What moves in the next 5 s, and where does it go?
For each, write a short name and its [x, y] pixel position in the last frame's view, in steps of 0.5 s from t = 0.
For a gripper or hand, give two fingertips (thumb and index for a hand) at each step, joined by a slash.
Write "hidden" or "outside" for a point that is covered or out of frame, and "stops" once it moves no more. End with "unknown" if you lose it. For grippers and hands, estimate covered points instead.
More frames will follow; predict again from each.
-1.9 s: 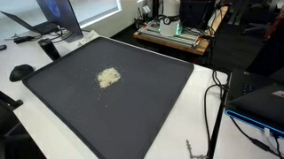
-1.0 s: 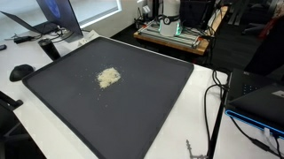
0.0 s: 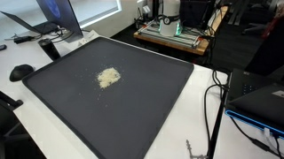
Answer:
gripper: outside [152, 5]/[165, 10] [146, 17]/[156, 25] [143, 23]/[152, 33] [127, 23]/[137, 36] [123, 27]/[133, 40] [123, 28]/[132, 42] [118, 37]/[127, 53] [111, 51]/[118, 69] [99, 59]/[107, 75] [89, 63]/[97, 76]

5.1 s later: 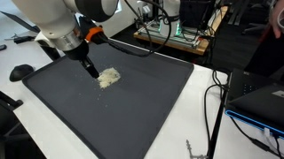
operator's hand: [282, 21]/[277, 38] [263, 14]/[252, 29] [249, 4]/[241, 15] outside outside outside outside outside outside outside outside
gripper: [88, 63]/[96, 76] [82, 65]/[89, 74] [84, 70]/[88, 77] [89, 67]/[91, 73] [96, 55]/[97, 60] [104, 50]/[103, 53] [111, 45]/[112, 48] [115, 38]/[117, 44] [117, 27]/[122, 35] [118, 25]/[128, 35] [115, 47]/[125, 59]

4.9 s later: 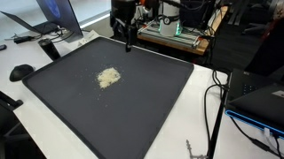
operator's hand: outside [279, 12]/[272, 23] [272, 10]/[267, 22] [265, 8]/[261, 20] [259, 6]/[257, 18] [261, 7]/[257, 20] [262, 8]/[256, 21] [262, 9]/[256, 22] [262, 8]/[256, 22] [264, 7]/[257, 21] [265, 5]/[259, 20]
gripper: [116, 40]/[127, 52] [113, 61]/[121, 72] [114, 69]/[117, 79] [112, 66]/[109, 77] [114, 68]/[109, 78] [115, 69]/[109, 79] [113, 69]/[107, 79] [112, 70]/[106, 80] [110, 73]/[107, 80] [108, 76]/[108, 77] [108, 76]/[108, 77]

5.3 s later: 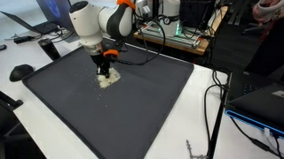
gripper: [108, 76]/[108, 77] [108, 76]/[108, 77] [108, 73]/[106, 78] [105, 62]/[102, 73] [104, 54]/[104, 68] [103, 53]/[106, 69] [111, 55]/[116, 72] [115, 48]/[121, 62] [115, 40]/[119, 50] [117, 42]/[118, 48] [113, 41]/[112, 45]

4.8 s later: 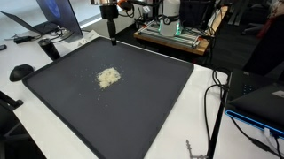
operator's hand: outside outside [223, 9]/[213, 17] [233, 18]/[222, 29] [243, 26]/[230, 40] [269, 33]/[254, 49] outside outside outside outside outside
gripper: [114, 41]/[114, 46] [109, 43]/[109, 46] [102, 50]/[102, 53] [95, 53]/[94, 56] [85, 55]/[85, 59] [81, 59]/[83, 66] [83, 60]/[90, 70] [84, 65]/[96, 77] [89, 67]/[101, 81] [85, 64]/[97, 79] [90, 57]/[101, 70]

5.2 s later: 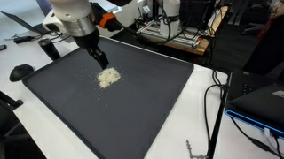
operator's hand: outside outside outside outside outside outside [273, 2]/[268, 16] [268, 4]/[264, 19] [263, 7]/[258, 21] stops
gripper: [92, 55]/[103, 67] [106, 53]/[114, 64] [119, 54]/[124, 63] [120, 55]/[120, 64] [118, 55]/[114, 65] [116, 59]/[111, 69] [118, 65]/[113, 76] [118, 69]/[114, 80] [118, 70]/[113, 82] [116, 71]/[112, 82] [115, 74]/[112, 81]

